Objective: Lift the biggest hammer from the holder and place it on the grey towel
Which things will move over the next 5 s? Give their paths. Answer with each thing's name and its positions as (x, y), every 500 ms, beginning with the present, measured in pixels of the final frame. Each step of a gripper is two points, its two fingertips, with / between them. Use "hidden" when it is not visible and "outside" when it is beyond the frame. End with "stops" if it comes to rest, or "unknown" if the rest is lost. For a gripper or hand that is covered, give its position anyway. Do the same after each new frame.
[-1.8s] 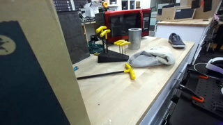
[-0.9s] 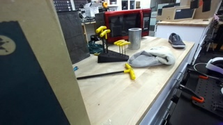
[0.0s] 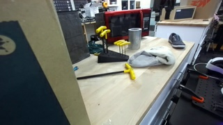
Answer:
gripper: (166, 19)/(158, 21) (146, 24)/(139, 26) (136, 29)/(133, 32) (128, 30)/(126, 34) (121, 30)/(119, 33) (118, 28)/(117, 31) (116, 30)/(115, 33) (110, 27)/(110, 29) (103, 24)/(106, 26) (100, 23)/(105, 24) (98, 27)/(104, 27)

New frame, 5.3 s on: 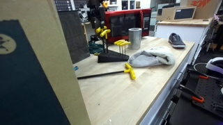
large yellow T-handle hex key: (102, 37) (102, 37) (102, 37) (101, 37) (101, 37) (100, 35) (100, 33) (98, 28) (94, 21) (86, 11) (79, 9)
gripper: (94, 29)/(102, 29) (95, 29)/(104, 28) (98, 31)/(104, 30) (99, 31)/(102, 31) (99, 31)/(101, 31) (97, 28)/(100, 28) (98, 26)/(100, 26) (97, 23)/(99, 24) (93, 12)/(95, 13) outside/(87, 1) outside

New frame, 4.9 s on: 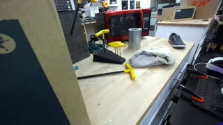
large yellow T-handle hex key: (78, 9) (87, 10) (103, 12) (126, 19) (140, 27) (150, 34) (151, 39) (149, 41) (150, 44) (150, 51) (149, 58)
gripper: outside outside (104, 1)/outside (125, 9)/(127, 5) (142, 22)/(144, 18) (150, 27)/(151, 25) (151, 33)/(152, 31) (149, 35)/(150, 33) (151, 38)/(152, 36) (150, 38)/(152, 32) (145, 27)/(149, 19)

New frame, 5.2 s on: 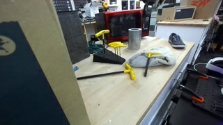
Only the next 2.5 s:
gripper: (143, 23)/(148, 16) (137, 17)/(143, 12) (130, 13)/(135, 12) (126, 12)/(126, 13) (127, 12)/(123, 13) (128, 13)/(122, 13)

